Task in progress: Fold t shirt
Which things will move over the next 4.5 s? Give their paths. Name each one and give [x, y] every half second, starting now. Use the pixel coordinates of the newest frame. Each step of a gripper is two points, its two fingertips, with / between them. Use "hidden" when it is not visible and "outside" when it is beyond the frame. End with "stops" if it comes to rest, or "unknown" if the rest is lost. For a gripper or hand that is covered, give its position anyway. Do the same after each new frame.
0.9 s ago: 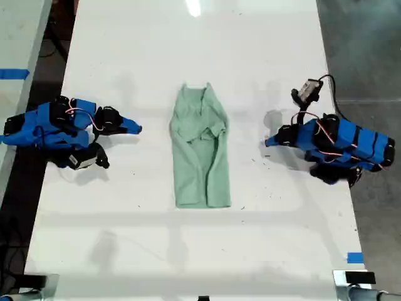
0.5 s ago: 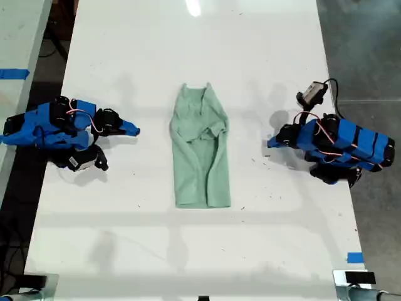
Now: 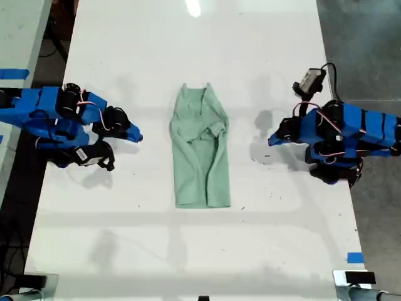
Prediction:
green t-shirt: [200, 149] [200, 149] [200, 149] [200, 149] [200, 148] [199, 148] [199, 135] [199, 120] [199, 116] [198, 115]
robot's left gripper: [141, 141]/[141, 141] [168, 180]/[168, 180] [172, 195]/[181, 197] [173, 197]/[182, 199] [180, 201]/[180, 201] [177, 199]/[178, 199] [180, 149]/[180, 149] [181, 105]/[182, 105] [175, 103]/[181, 102] [174, 94]/[180, 92]
robot's right gripper: [271, 144]/[270, 143] [237, 172]/[236, 172] [229, 194]/[218, 197] [230, 197]/[218, 200] [233, 198]/[220, 200] [227, 199]/[225, 199] [220, 144]/[218, 144] [223, 99]/[222, 99] [222, 102]/[218, 102] [224, 93]/[214, 92]

